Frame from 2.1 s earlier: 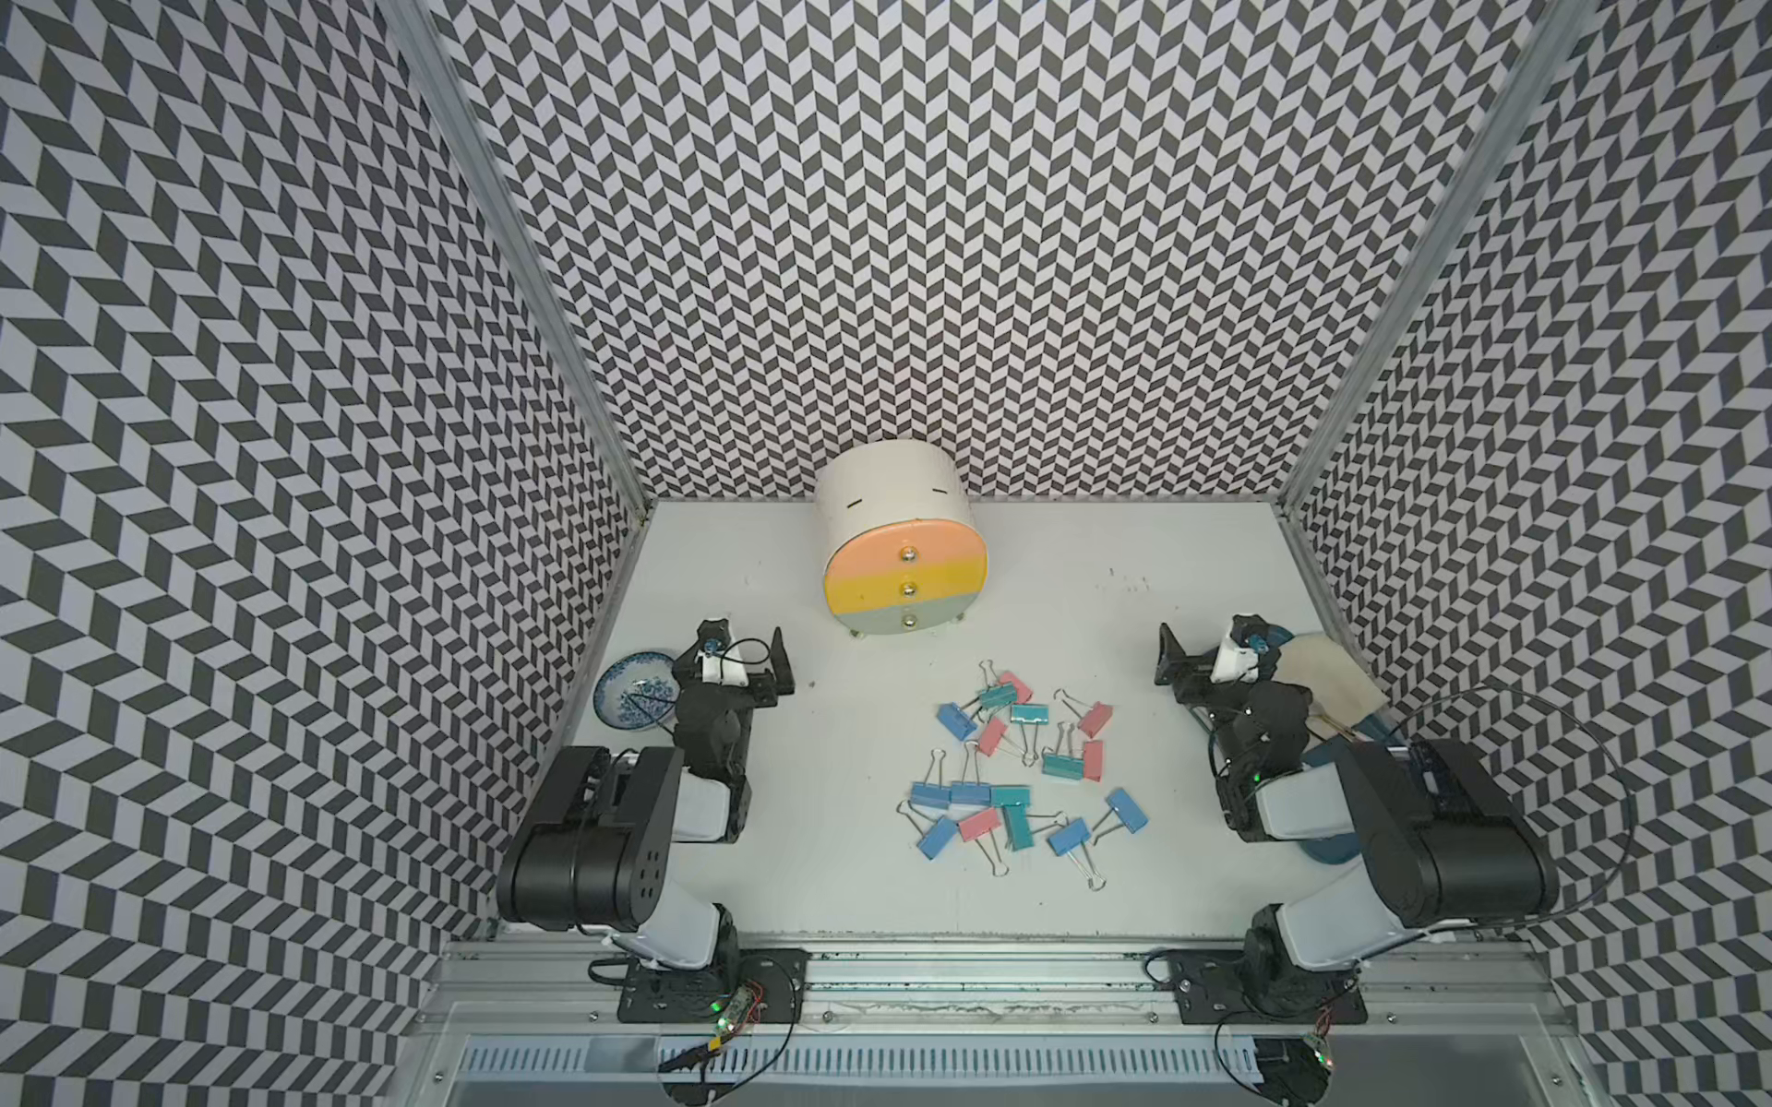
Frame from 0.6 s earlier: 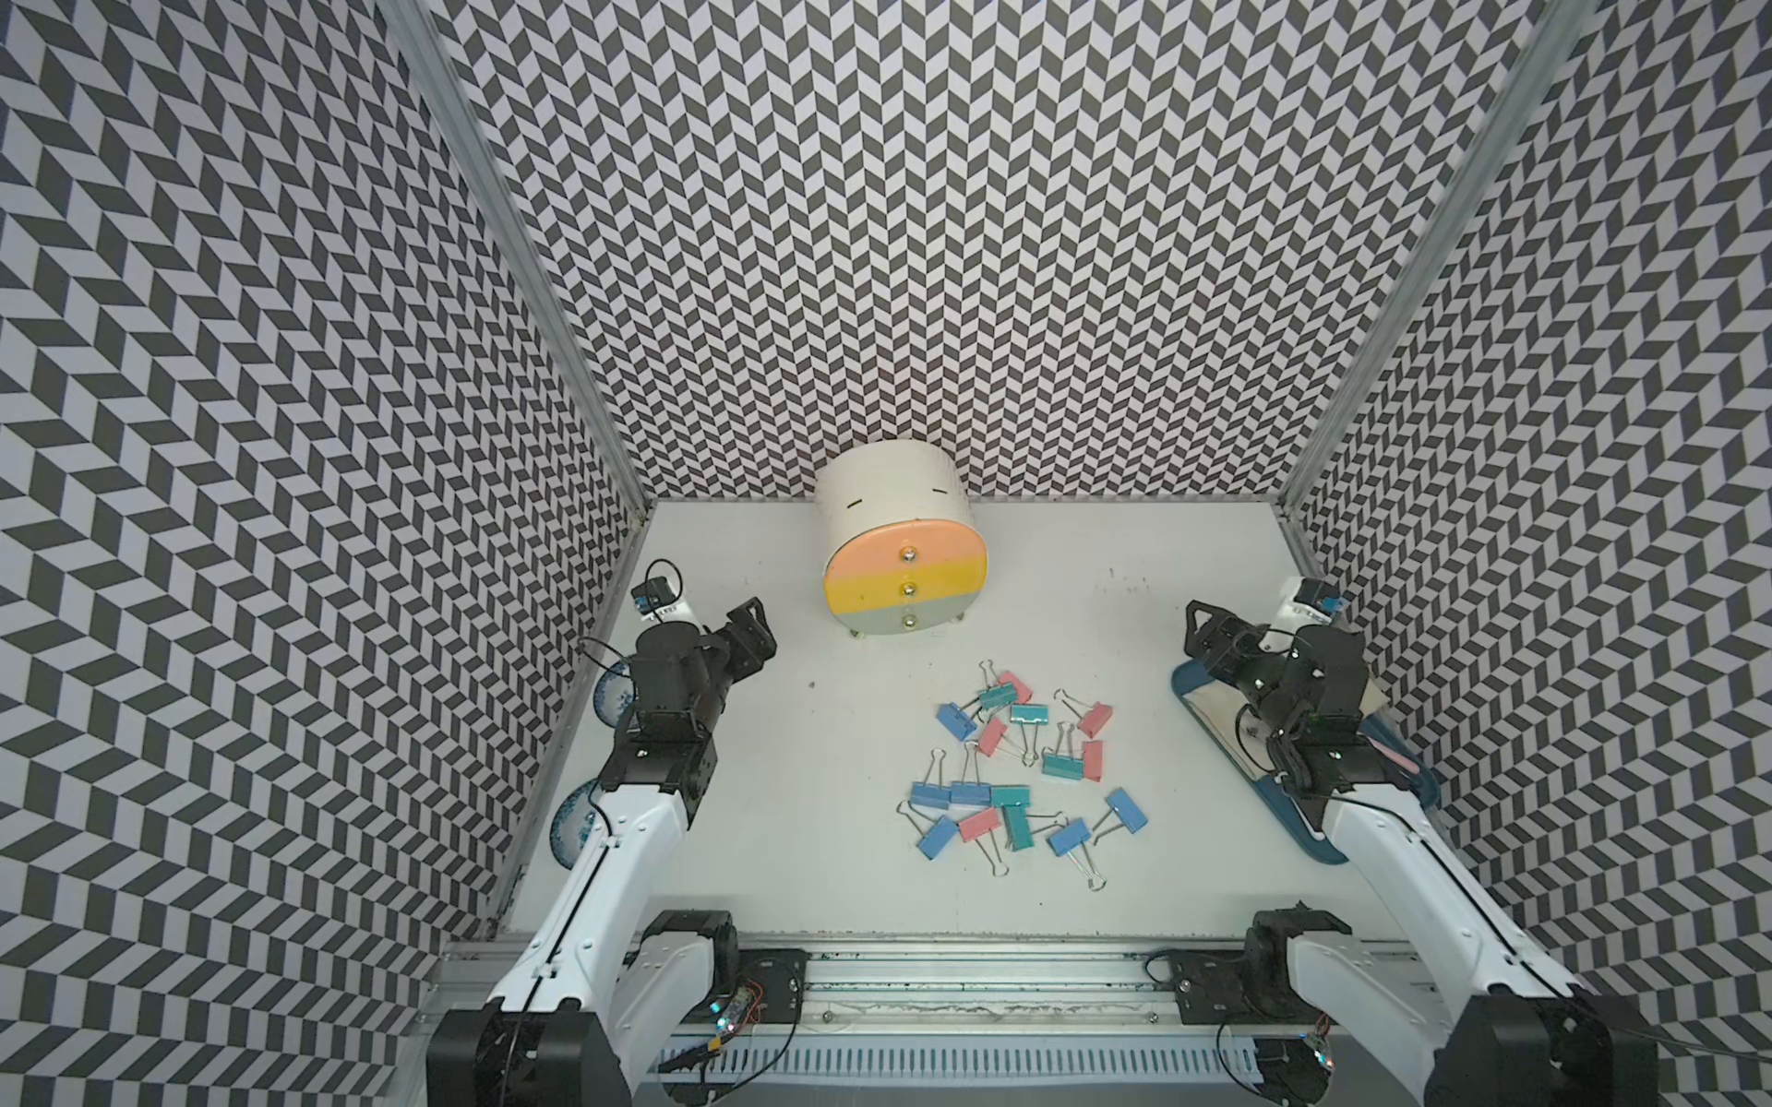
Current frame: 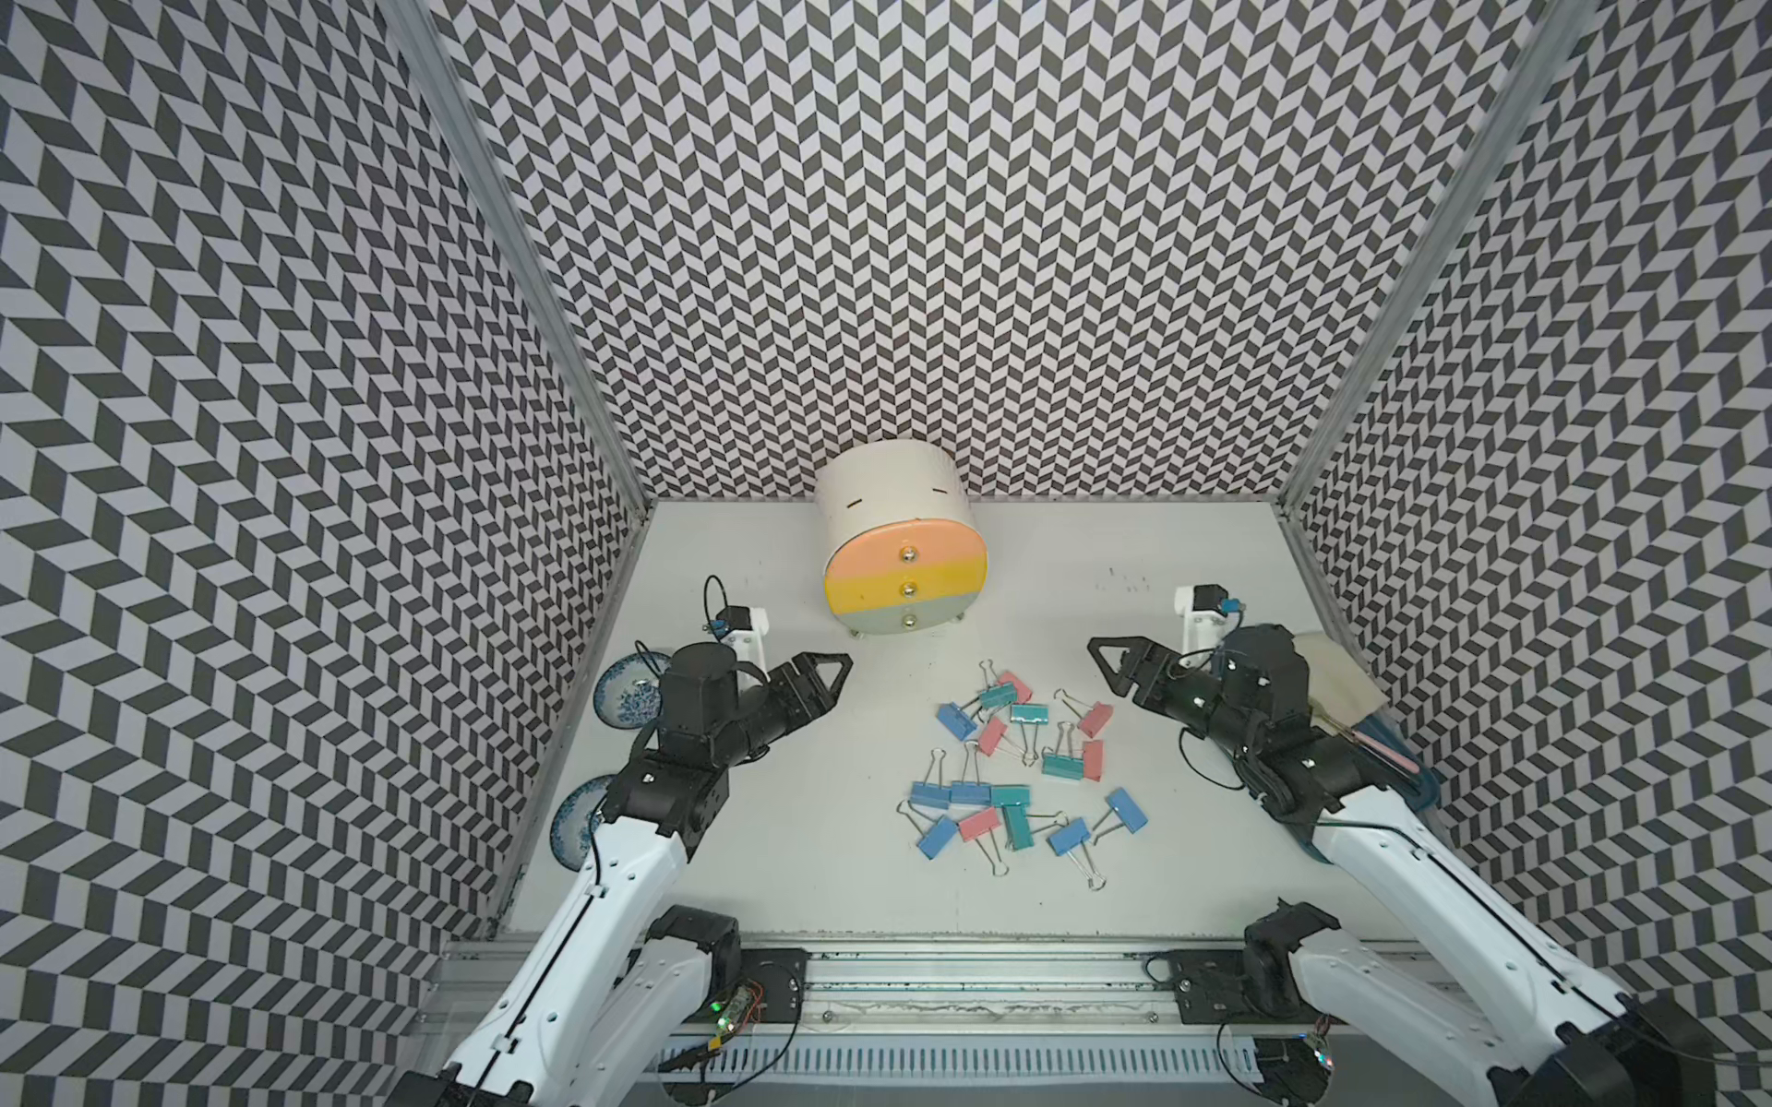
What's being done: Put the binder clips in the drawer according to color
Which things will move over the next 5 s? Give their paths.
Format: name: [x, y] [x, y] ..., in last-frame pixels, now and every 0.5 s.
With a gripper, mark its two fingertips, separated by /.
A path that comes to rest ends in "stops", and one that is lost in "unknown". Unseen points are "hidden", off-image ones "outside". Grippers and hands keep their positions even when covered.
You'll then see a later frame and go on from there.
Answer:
robot's left gripper: [816, 678]/[847, 660] [839, 666]/[866, 651] [815, 651]/[842, 634] [796, 647]/[824, 628] [796, 651]/[824, 631] [793, 654]/[823, 634] [792, 654]/[821, 635] [787, 646]/[817, 627] stops
robot's right gripper: [1090, 644]/[1120, 657] [1021, 599]/[1048, 610] [935, 560]/[960, 569] [906, 559]/[927, 568] [899, 556]/[918, 566] [898, 553]/[914, 563] [898, 552]/[909, 558] [901, 564]/[911, 569] [910, 599]/[920, 604] [908, 605]/[923, 612] [909, 599]/[941, 609]

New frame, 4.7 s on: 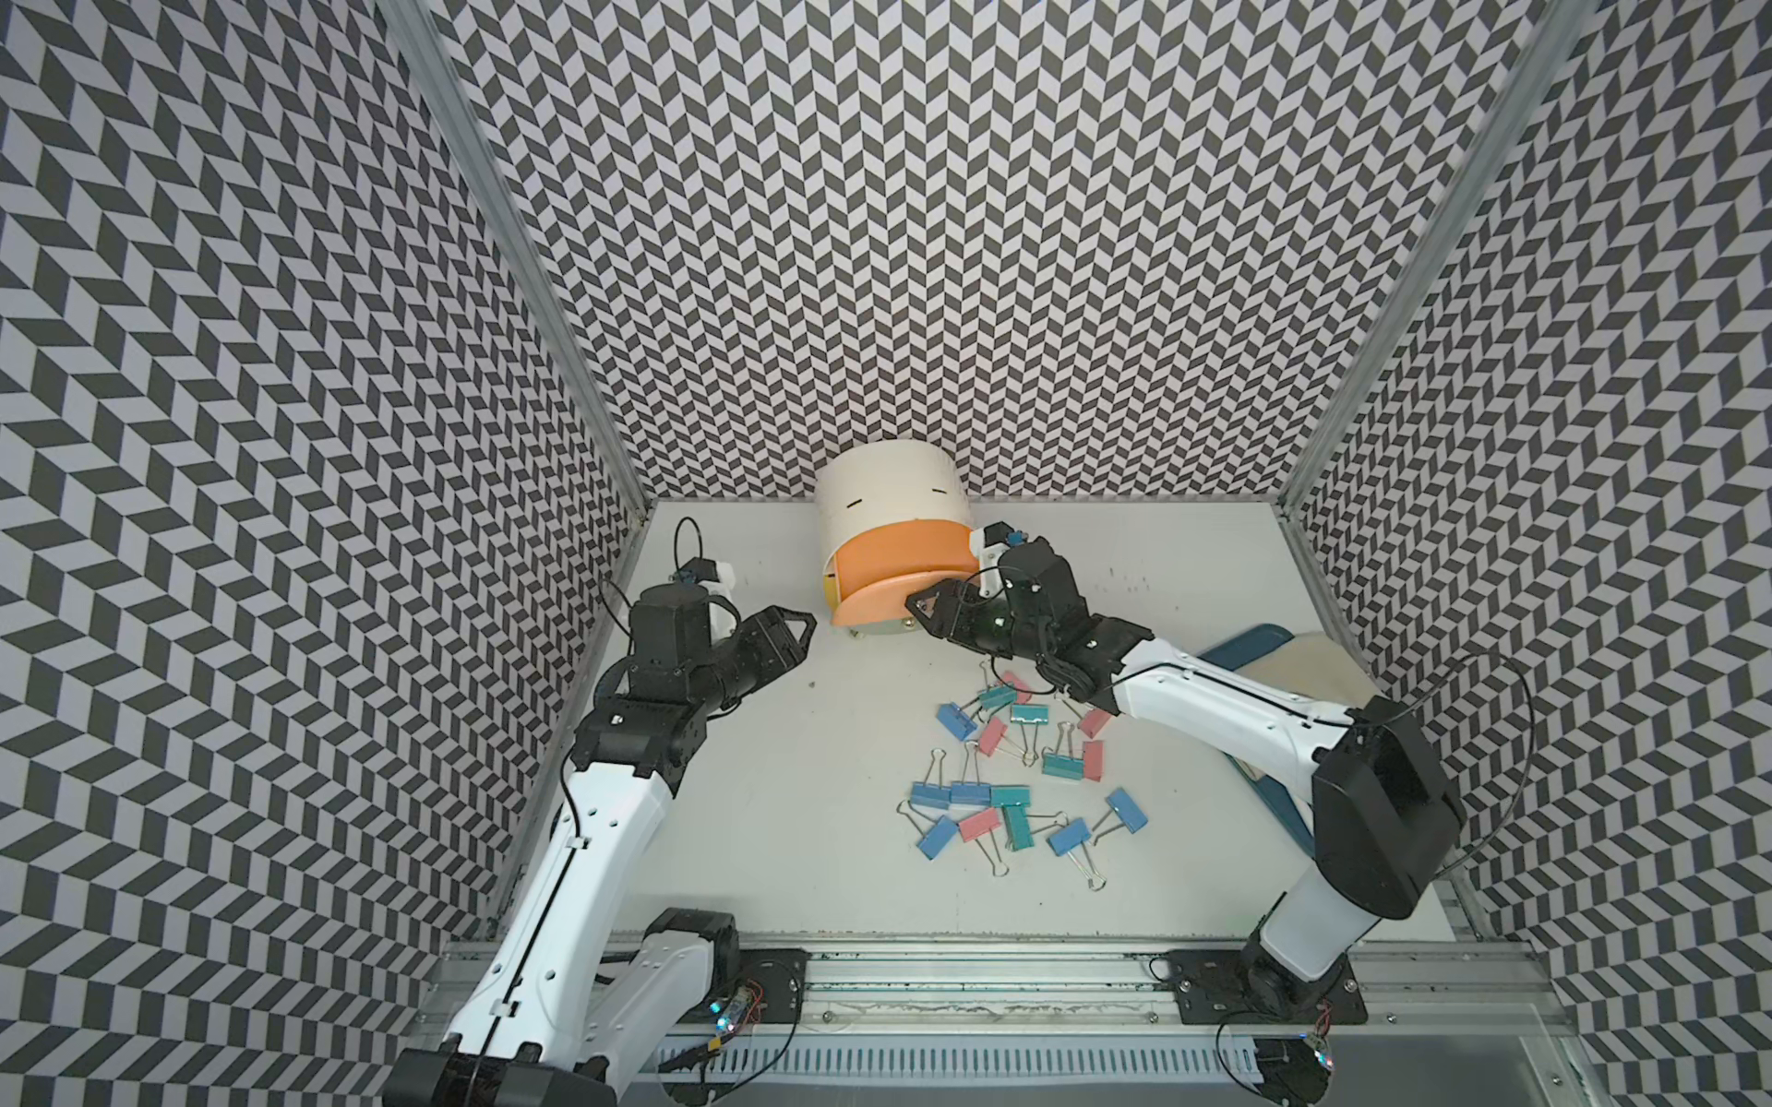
robot's left gripper: [781, 639]/[811, 619] [777, 637]/[808, 617] [812, 725]/[840, 704] [838, 764]/[865, 744] [847, 761]/[875, 742] [847, 760]/[874, 740] [848, 753]/[875, 734] stops
robot's right gripper: [905, 602]/[930, 613] [929, 608]/[963, 616] [1018, 660]/[1060, 670] [1081, 729]/[1123, 744] [1100, 723]/[1141, 737] [1072, 705]/[1095, 712] [1045, 703]/[1066, 709] [1042, 697]/[1064, 702] [1073, 682]/[1099, 690] [1086, 666]/[1133, 677] [1094, 709]/[1145, 724]

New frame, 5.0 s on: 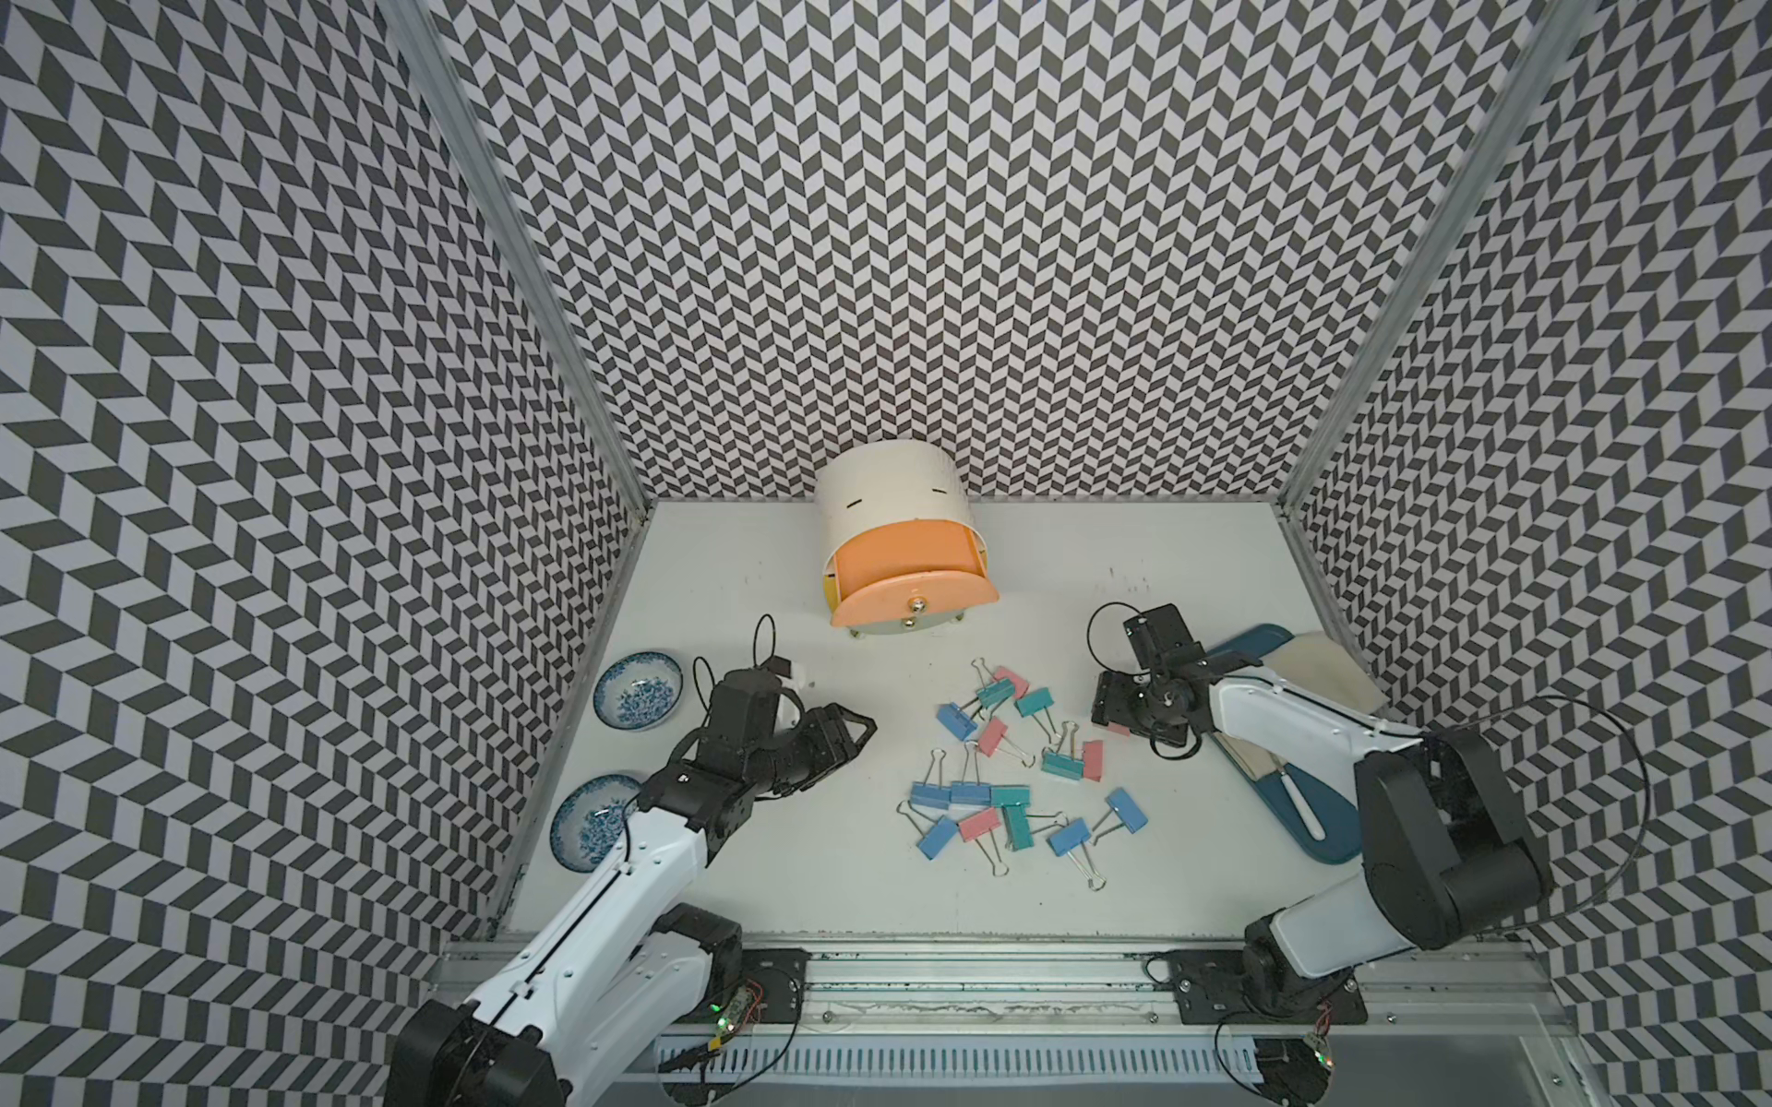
pink binder clip: [1107, 717] [1106, 717] [1100, 686] [1089, 610] [1043, 546] [961, 522] [926, 532] [927, 546] [930, 559] stops
robot's left gripper: [846, 744]/[874, 725] [846, 744]/[874, 725] [845, 742]/[874, 723] [839, 698]/[869, 681] [830, 622]/[861, 604] [850, 580]/[877, 562] [835, 574]/[861, 556] [834, 576]/[860, 557] stops
robot's right gripper: [1094, 709]/[1145, 724] [1091, 720]/[1137, 733] [1098, 721]/[1133, 729] [1094, 648]/[1129, 656] [1044, 529]/[1076, 536] [940, 531]/[970, 532] [923, 538]/[954, 537] [916, 536]/[962, 532] [919, 528]/[944, 526] [892, 550]/[905, 549] [922, 550]/[934, 550]

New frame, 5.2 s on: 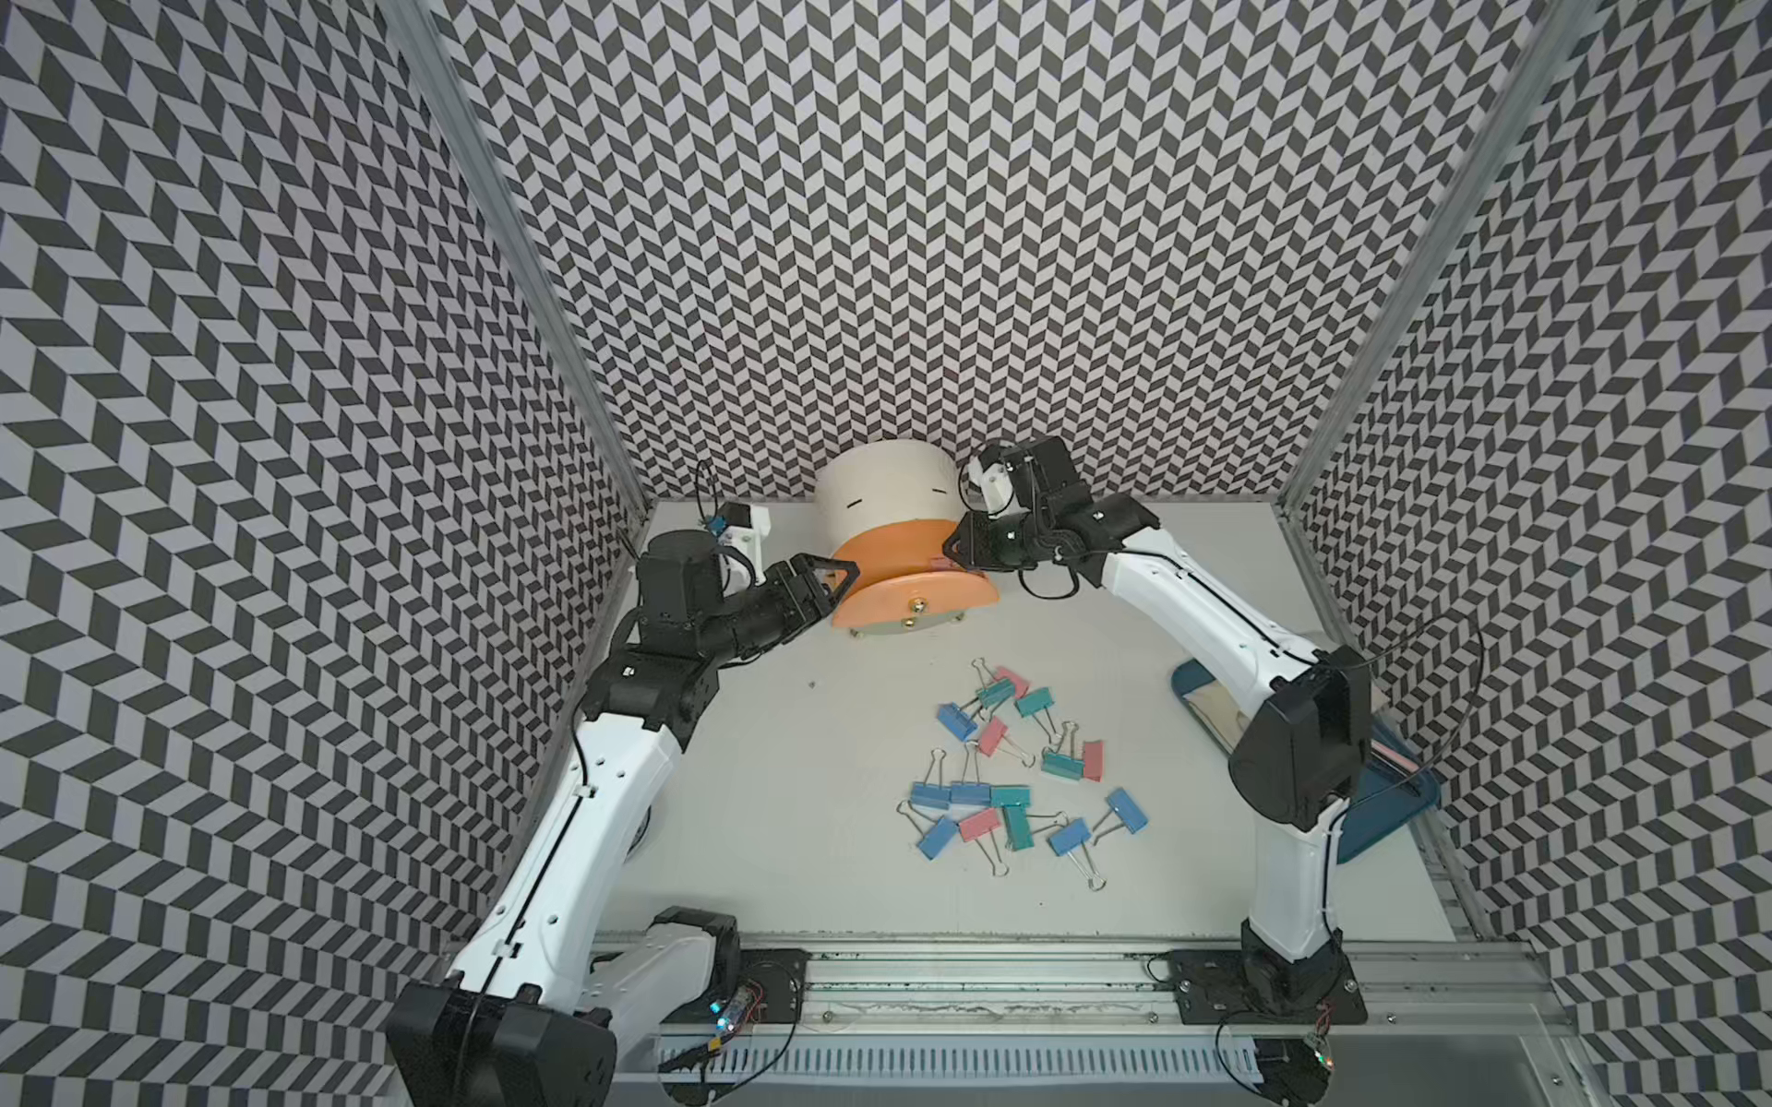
robot's left gripper: [829, 587]/[855, 568] [825, 602]/[853, 583] [813, 604]/[842, 585] [802, 629]/[832, 608] [799, 644]/[828, 624] [790, 643]/[820, 623] [782, 632]/[812, 612] [794, 634]/[823, 613] [801, 633]/[830, 613] [799, 634]/[828, 613] [755, 630]/[788, 607]
robot's right gripper: [942, 549]/[955, 550] [951, 533]/[975, 535] [1010, 540]/[1012, 540] [992, 545]/[994, 545] [978, 552]/[980, 552] [990, 574]/[992, 574] [997, 587]/[999, 587] [995, 587]/[997, 587] [991, 589]/[993, 589] [994, 594]/[996, 594] [1017, 574]/[1048, 577]

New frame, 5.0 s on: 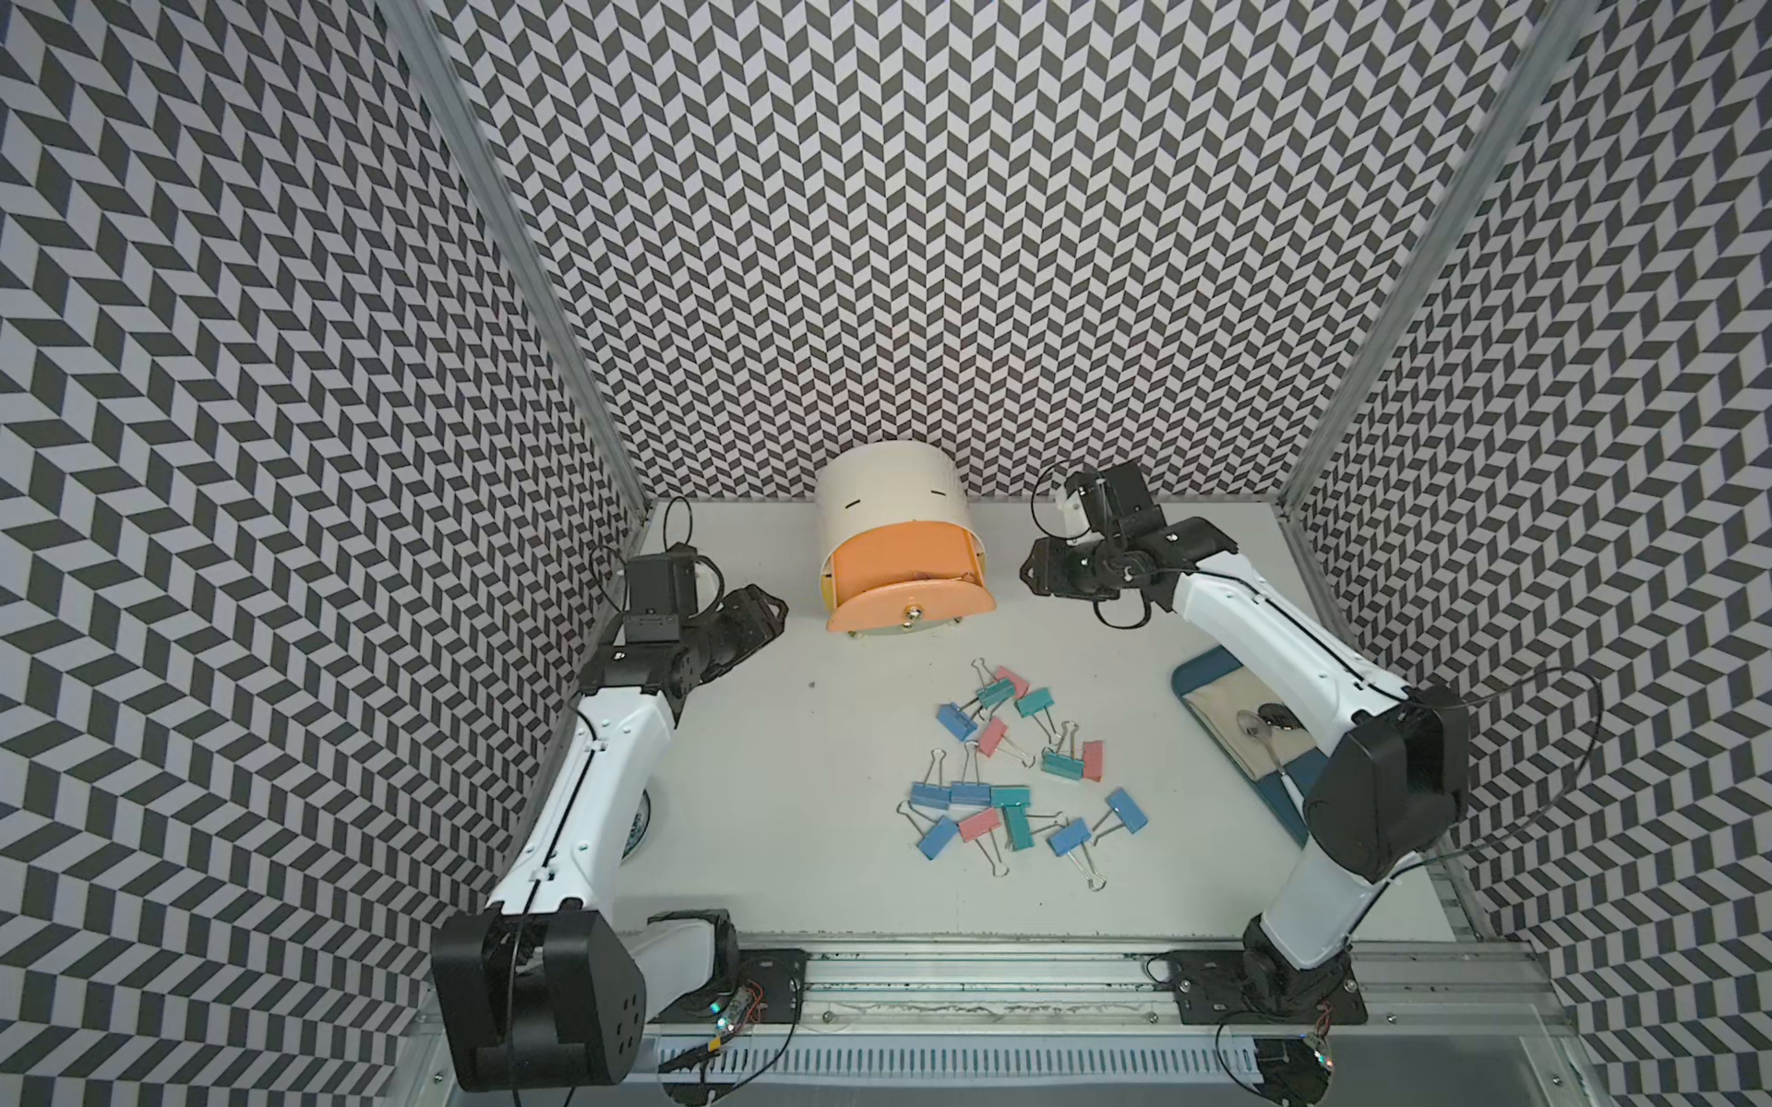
pink binder clip: [991, 736] [991, 736] [991, 736] [991, 736] [991, 736] [991, 736] [991, 736] [991, 736] [991, 733] [993, 684] [994, 635]
robot's left gripper: [752, 630]/[785, 607] [771, 701]/[801, 676] [836, 752]/[866, 730] [842, 754]/[871, 731] [838, 758]/[868, 736] [838, 759]/[868, 736] [837, 759]/[868, 737] [836, 758]/[868, 735] [835, 758]/[867, 736] [830, 734]/[862, 711] [810, 648]/[841, 625]
robot's right gripper: [1020, 573]/[1053, 578] [1052, 675]/[1092, 679] [1038, 719]/[1076, 720] [994, 732]/[1029, 722] [985, 748]/[1018, 728] [979, 754]/[1013, 731] [984, 763]/[1018, 738] [973, 750]/[1009, 726] [974, 750]/[1003, 729] [979, 726]/[1009, 706] [981, 647]/[1015, 629]

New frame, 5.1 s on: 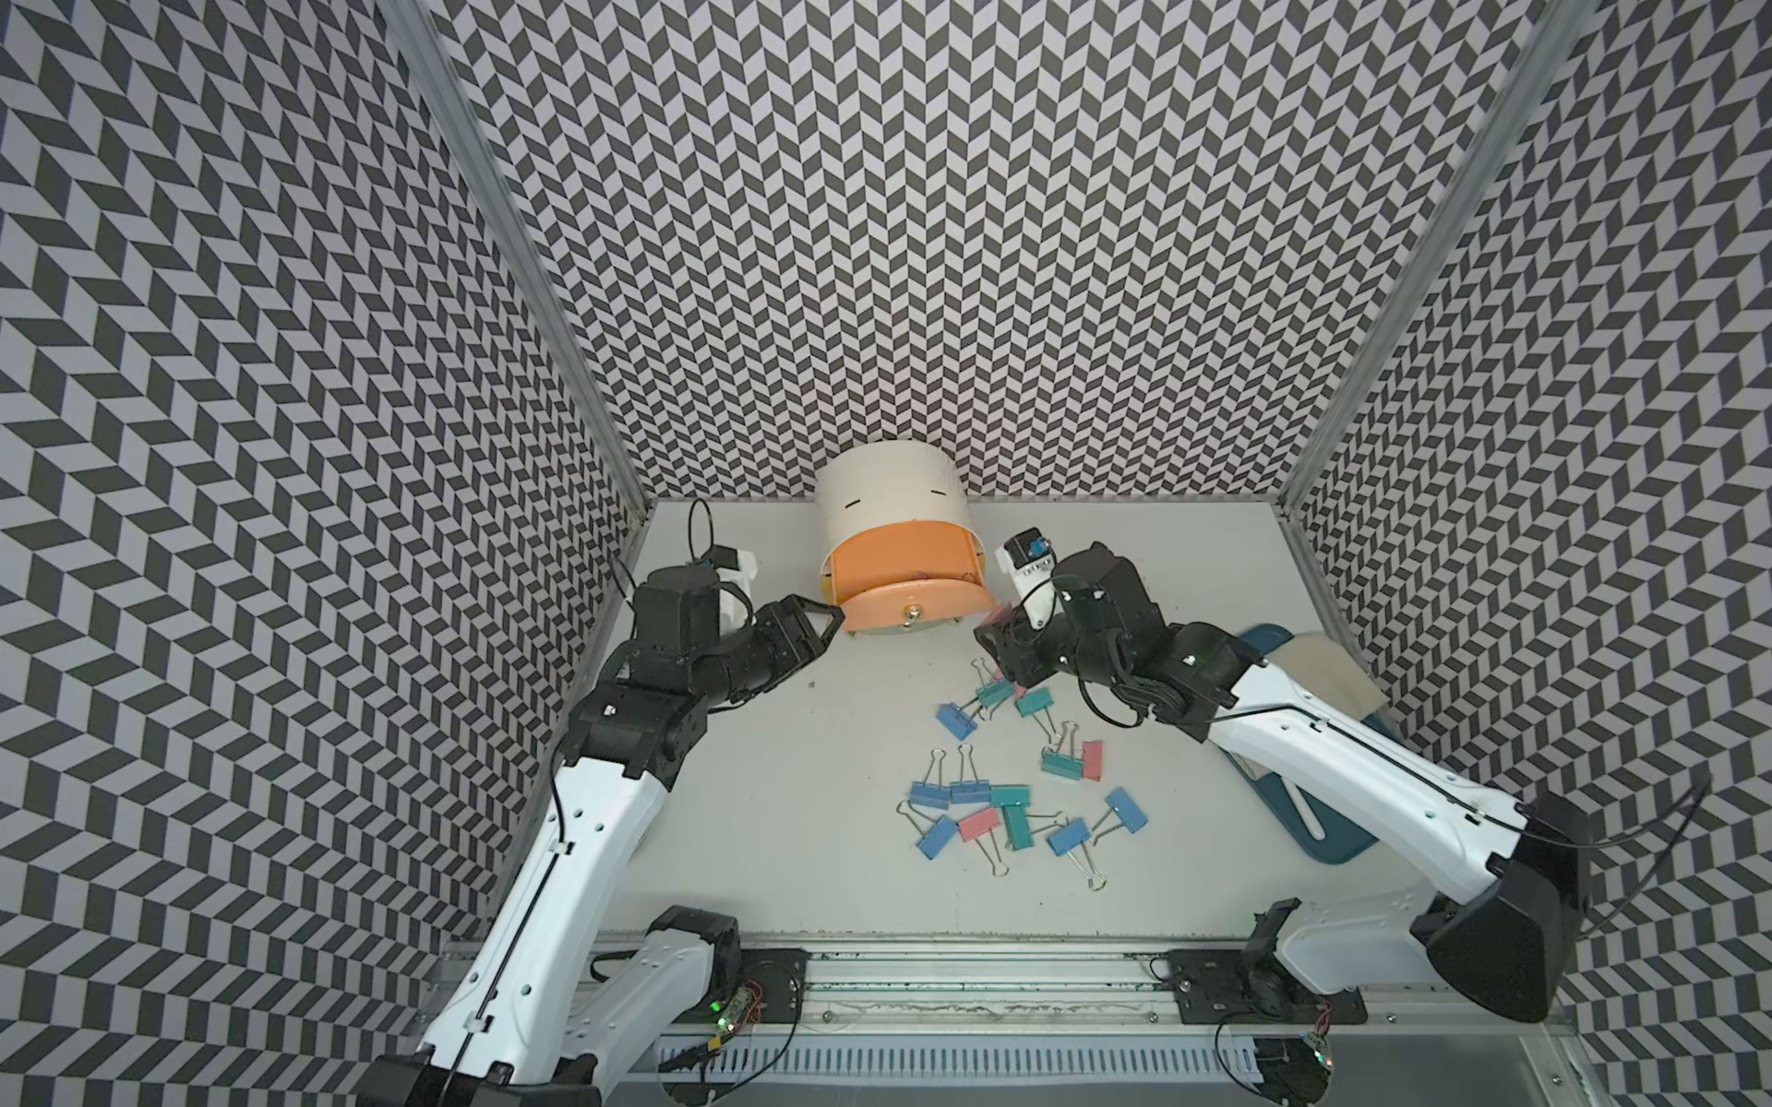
pink binder clip: [994, 628] [955, 539] [910, 515] [897, 540] [894, 567] stops
robot's left gripper: [809, 637]/[841, 614] [832, 596]/[860, 572] [828, 564]/[849, 538] [816, 566]/[835, 540] [816, 575]/[836, 548] [818, 587]/[845, 564] [817, 675]/[846, 653] [830, 747]/[859, 725] [834, 783]/[864, 761] stops
robot's right gripper: [979, 632]/[1015, 614] [932, 539]/[968, 522] [891, 514]/[925, 494] [885, 521]/[920, 500] [880, 524]/[925, 497] [916, 502]/[967, 481] [999, 553]/[1049, 541] [1026, 636]/[1071, 630] [1009, 734]/[1045, 728] [967, 827]/[1000, 810] [964, 867]/[1003, 846]

